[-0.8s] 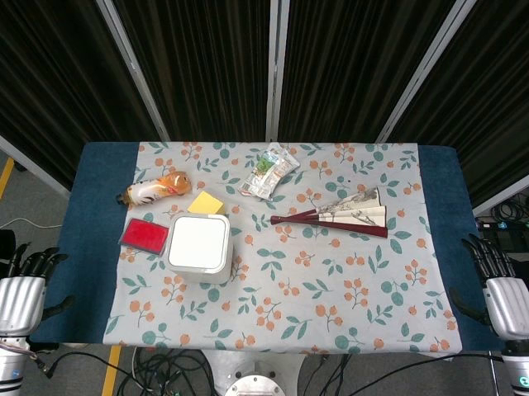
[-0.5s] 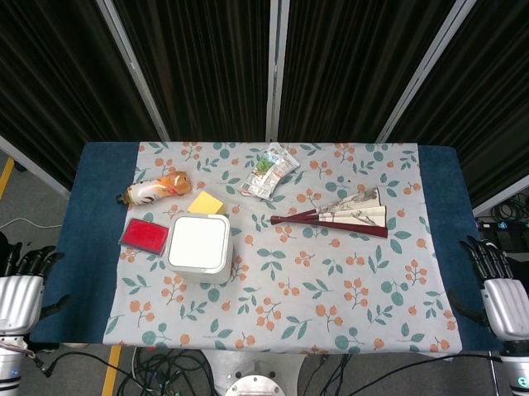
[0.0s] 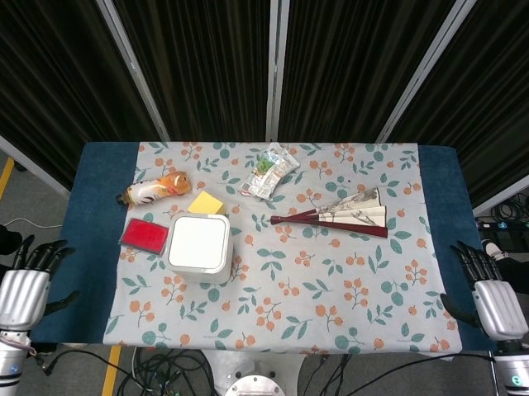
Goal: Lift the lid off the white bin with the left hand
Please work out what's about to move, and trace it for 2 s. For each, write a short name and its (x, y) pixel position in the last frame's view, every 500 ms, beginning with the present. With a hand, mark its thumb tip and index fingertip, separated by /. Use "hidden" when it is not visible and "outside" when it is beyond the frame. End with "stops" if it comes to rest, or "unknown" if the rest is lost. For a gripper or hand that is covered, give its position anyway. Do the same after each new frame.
left robot hand: (79, 294)/(74, 250) (135, 292)/(148, 254) (169, 291)/(194, 257) (153, 281)/(171, 242) (129, 267)/(135, 220)

